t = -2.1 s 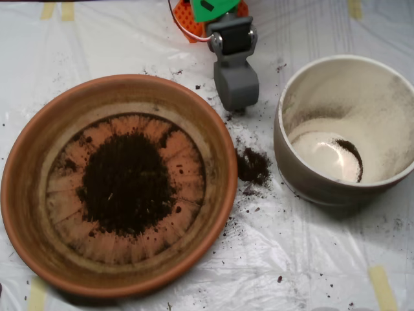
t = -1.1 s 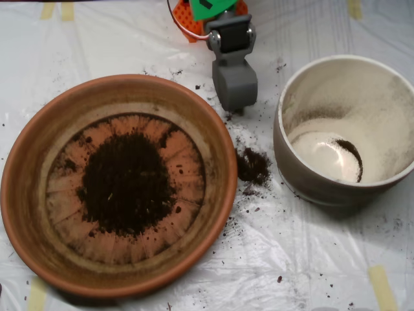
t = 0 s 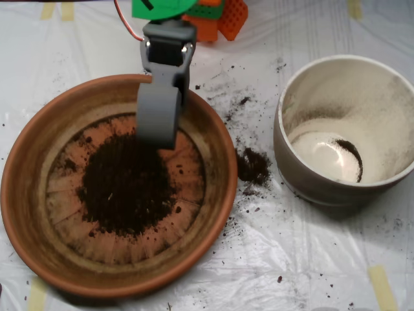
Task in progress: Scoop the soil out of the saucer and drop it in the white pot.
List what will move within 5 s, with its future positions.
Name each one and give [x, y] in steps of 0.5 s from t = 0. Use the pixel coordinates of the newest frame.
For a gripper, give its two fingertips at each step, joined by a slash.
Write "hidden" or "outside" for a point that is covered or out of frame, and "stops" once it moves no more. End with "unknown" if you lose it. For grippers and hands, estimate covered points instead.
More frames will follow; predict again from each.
gripper: [165, 120]/[153, 140] [169, 140]/[154, 194] [160, 152]/[144, 213] [147, 172]/[133, 218] [138, 179]/[136, 184] [140, 167]/[139, 168] [172, 141]/[172, 142] [229, 137]/[229, 137] [327, 120]/[329, 121] [359, 106]/[387, 111] [351, 102]/outside

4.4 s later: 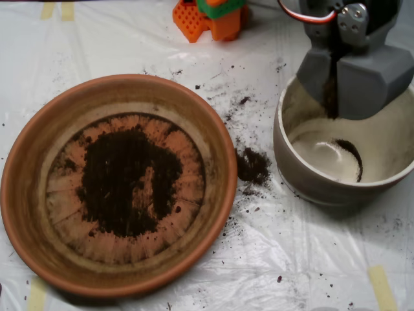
gripper: [362, 105]/[369, 106] [353, 101]/outside [352, 103]/outside [242, 94]/[245, 103] [122, 120]/[73, 147] [127, 135]/[82, 184] [106, 152]/[68, 187] [99, 168]/[92, 175] [95, 181]/[94, 182] [92, 154]/[92, 155] [133, 147]/[133, 147]

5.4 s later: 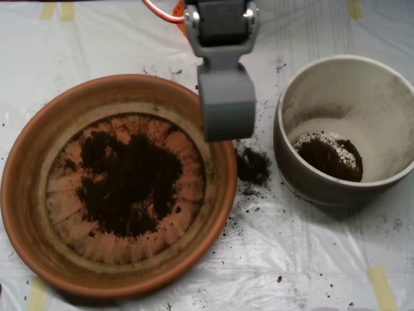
gripper: [221, 133]/[221, 133] [342, 130]/[343, 130] [355, 103]/[365, 107] [352, 91]/outside [344, 87]/[410, 105] [239, 76]/[265, 73] [156, 116]/[135, 141] [145, 135]/[113, 178] [130, 153]/[92, 194] [131, 164]/[98, 215] [122, 174]/[107, 197]

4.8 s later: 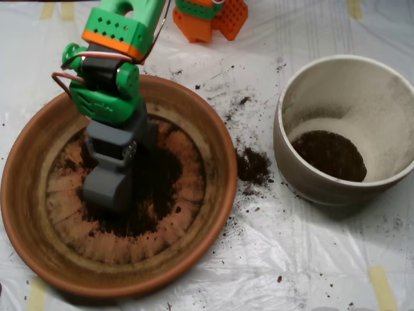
gripper: [129, 170]/[107, 205] [117, 180]/[108, 194] [110, 188]/[110, 188] [151, 149]/[150, 149] [240, 109]/[240, 109] [349, 93]/[349, 93] [358, 106]/outside [355, 102]/outside [318, 90]/[368, 101] [167, 104]/[139, 122] [125, 127]/[82, 153]

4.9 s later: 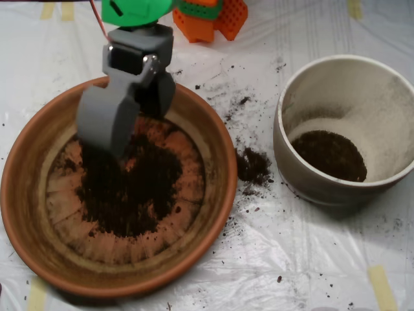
gripper: [136, 123]/[98, 149] [116, 143]/[73, 180] [106, 172]/[76, 205] [88, 188]/[83, 193] [108, 152]/[108, 152] [213, 101]/[213, 101] [327, 81]/[327, 81] [356, 106]/[375, 112] [361, 107]/[408, 126] [282, 91]/[311, 107] [134, 108]/[99, 132]

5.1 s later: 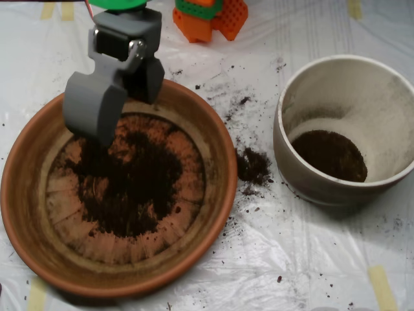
gripper: [124, 111]/[87, 135] [105, 132]/[65, 162] [89, 160]/[61, 184] [81, 165]/[79, 166] [106, 167]/[106, 167] [220, 110]/[220, 110] [337, 77]/[337, 77] [351, 99]/[399, 115] [310, 73]/[358, 84] [168, 101]/[148, 123] [143, 125]/[115, 155]

